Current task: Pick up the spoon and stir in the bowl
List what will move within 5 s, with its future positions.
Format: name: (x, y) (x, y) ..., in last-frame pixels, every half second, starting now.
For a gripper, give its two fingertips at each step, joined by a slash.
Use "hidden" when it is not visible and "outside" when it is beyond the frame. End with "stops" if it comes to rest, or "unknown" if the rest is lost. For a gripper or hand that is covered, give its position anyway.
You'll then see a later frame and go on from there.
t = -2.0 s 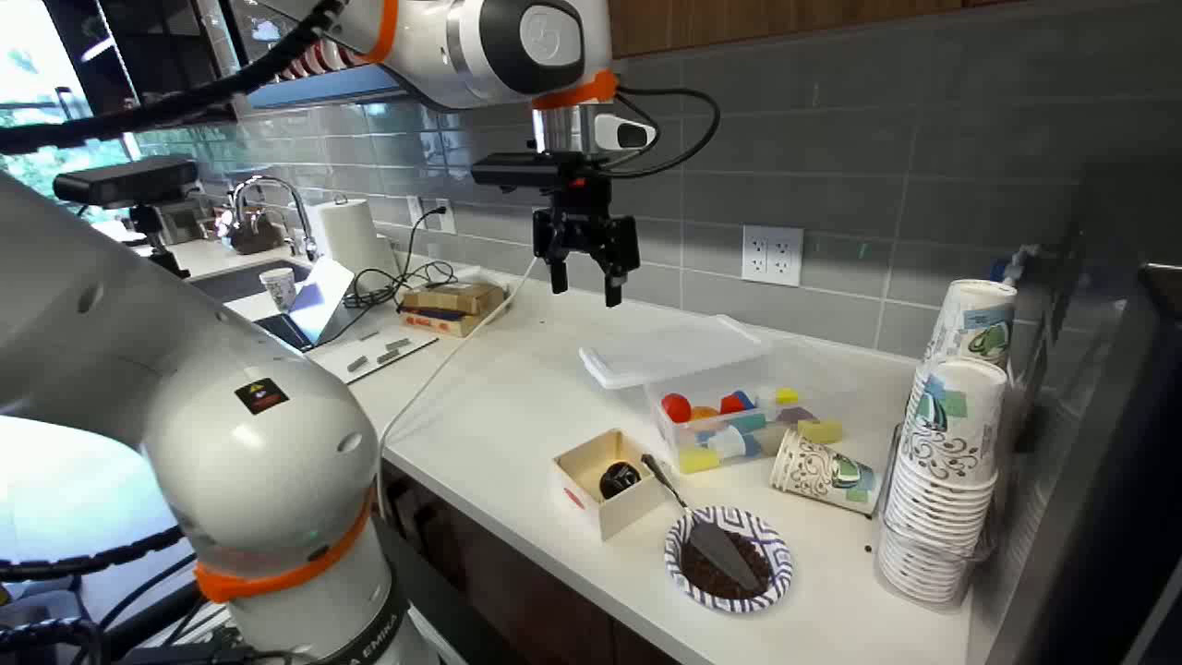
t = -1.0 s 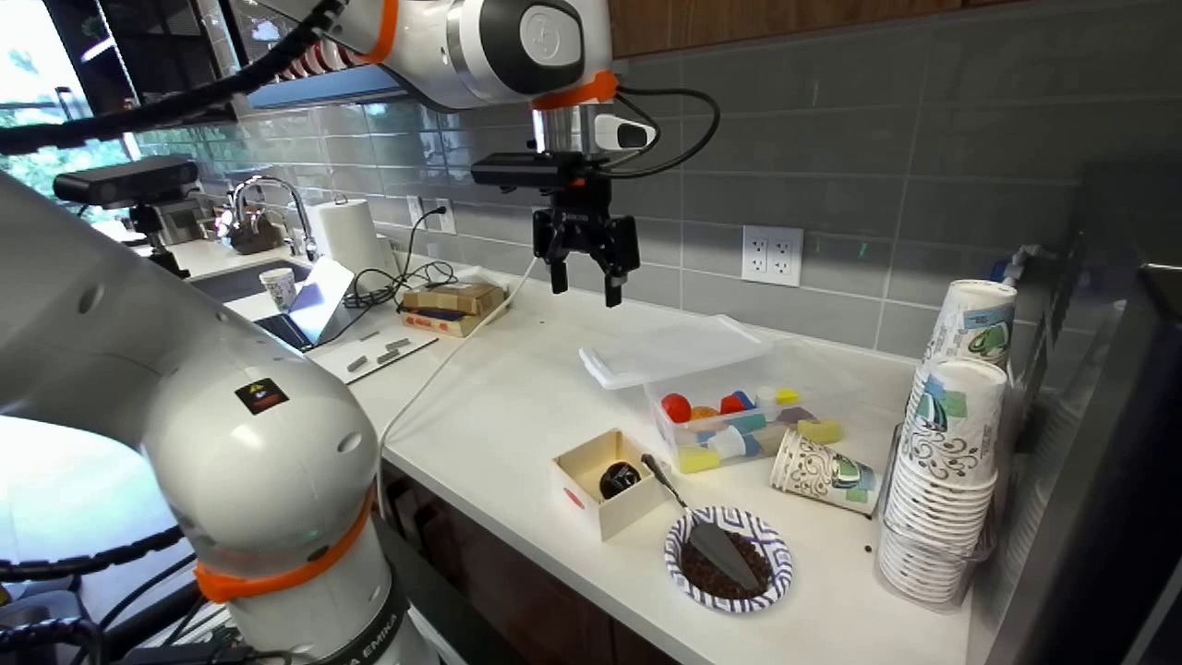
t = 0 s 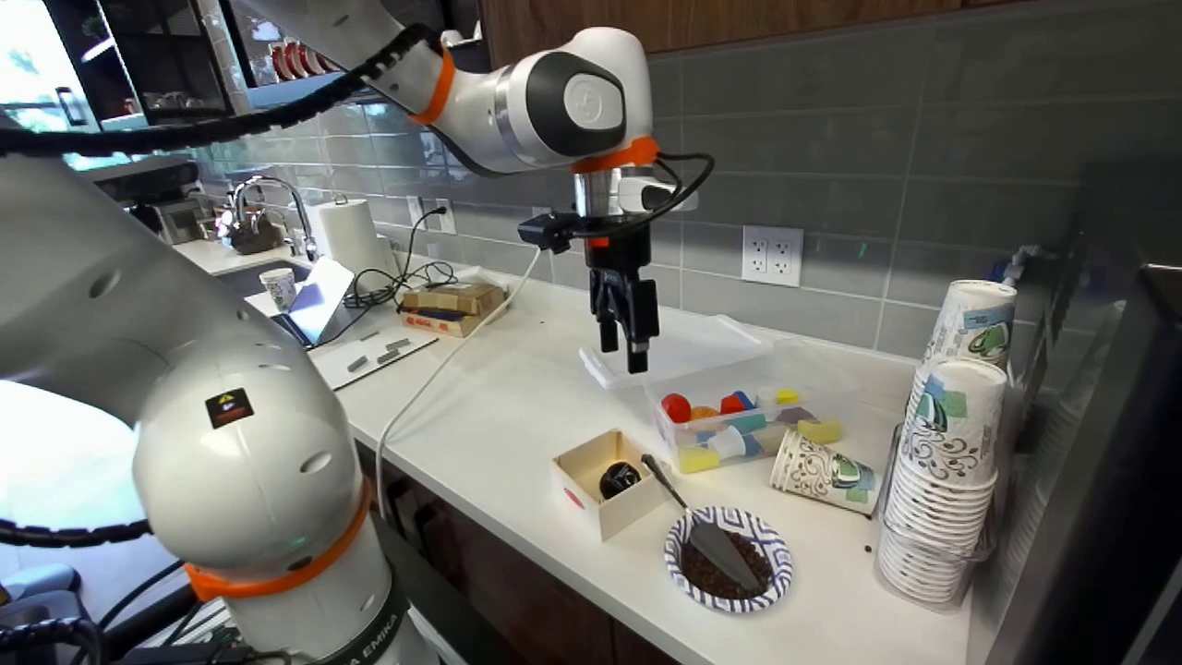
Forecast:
gripper: (638, 369)/(610, 351) (660, 436)/(655, 405) (666, 478)/(684, 443) (655, 514)/(685, 479) (650, 520)/(686, 487) (640, 524)/(679, 493) (647, 522)/(675, 500) (669, 526)/(675, 522) (675, 523)/(680, 520) (678, 491)/(682, 488) (670, 490)/(674, 487)

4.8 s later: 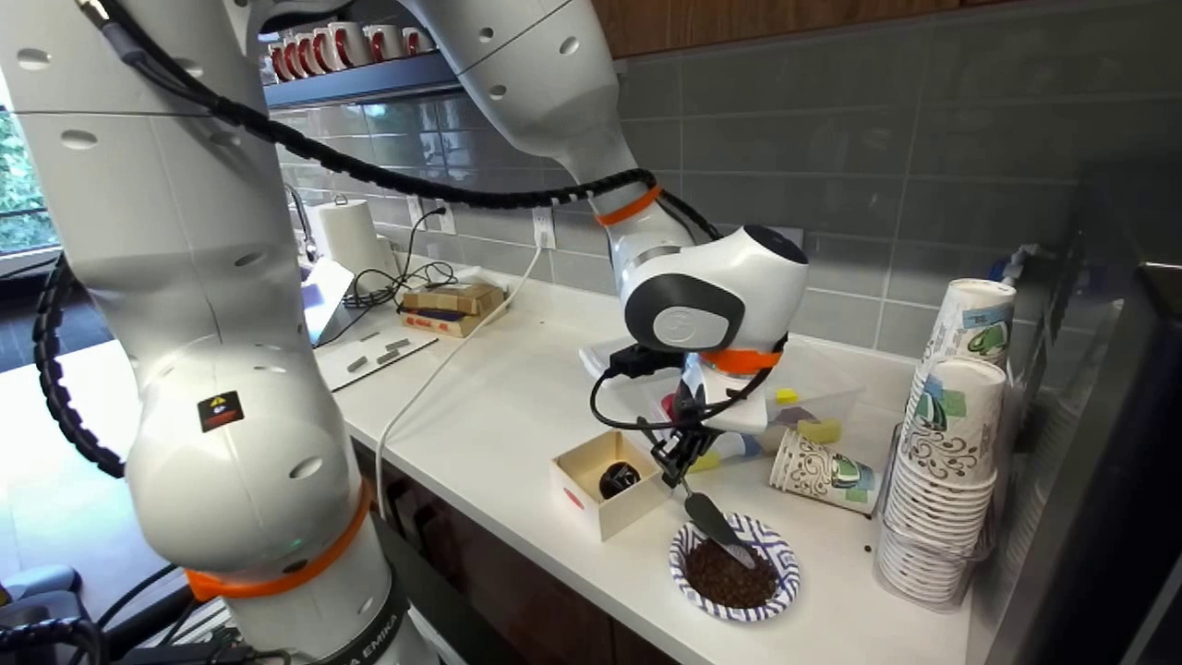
gripper: (669, 483)/(672, 480) (667, 488)/(671, 485) (653, 466)/(656, 463) (653, 471)/(656, 467) (678, 476)/(680, 472) (670, 483)/(673, 479) (650, 476)/(653, 472) (671, 482)/(674, 478) (683, 493)/(685, 489) (644, 479)/(647, 475) (647, 469)/(650, 465)

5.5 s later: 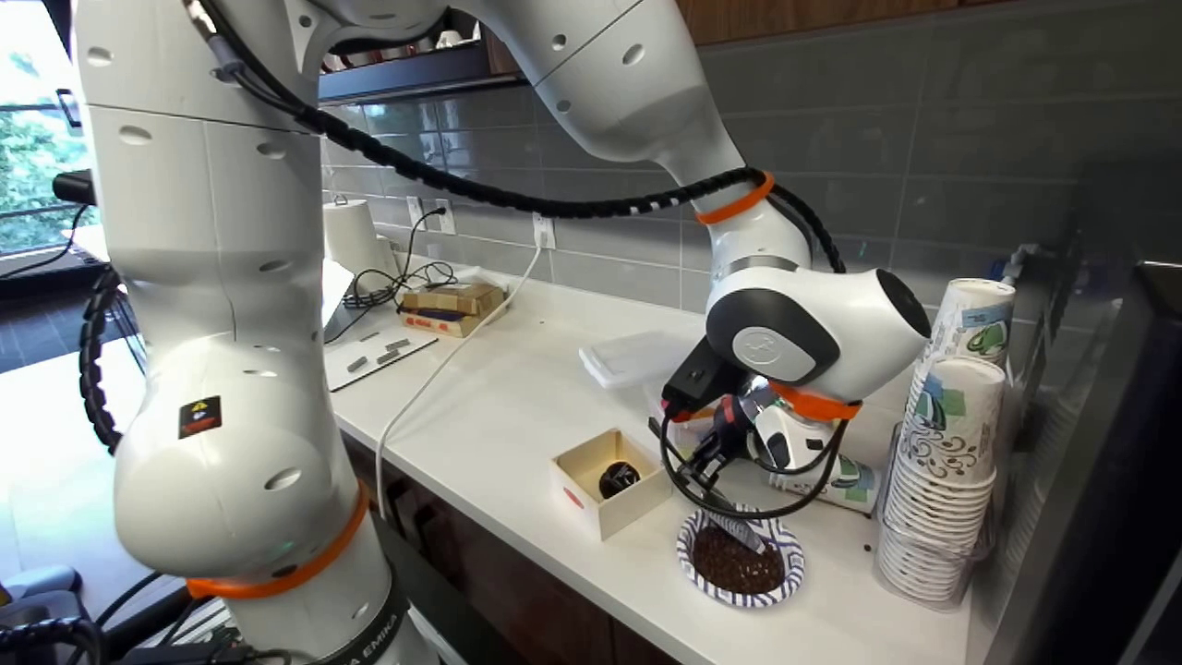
metal serving spatula with black handle: (715, 502) (707, 499) (699, 495) (700, 495) (716, 515) (697, 520) (689, 512) (704, 512) (694, 523) (675, 509) (687, 503)
gripper: (678, 481)/(680, 477) (664, 498)/(667, 494) (640, 483)/(642, 479) (666, 479)/(668, 475) (683, 500)/(685, 496) (654, 509)/(656, 505) (645, 493)/(646, 489) (666, 494)/(667, 490) (657, 508)/(658, 504) (641, 499)/(642, 495) (657, 490)/(659, 486)

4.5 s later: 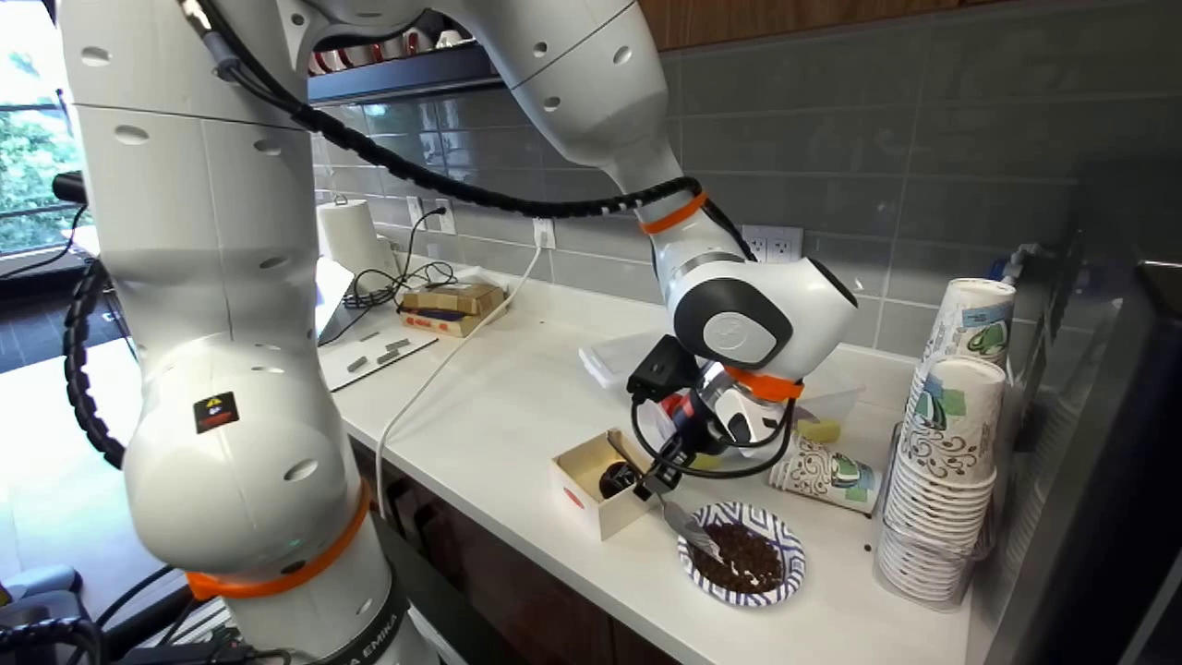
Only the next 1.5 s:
metal serving spatula with black handle: (674, 508) (688, 504) (703, 520) (711, 536)
gripper: (640, 497)/(641, 494) (659, 491)/(662, 487) (667, 508)/(669, 504) (660, 515)/(671, 498)

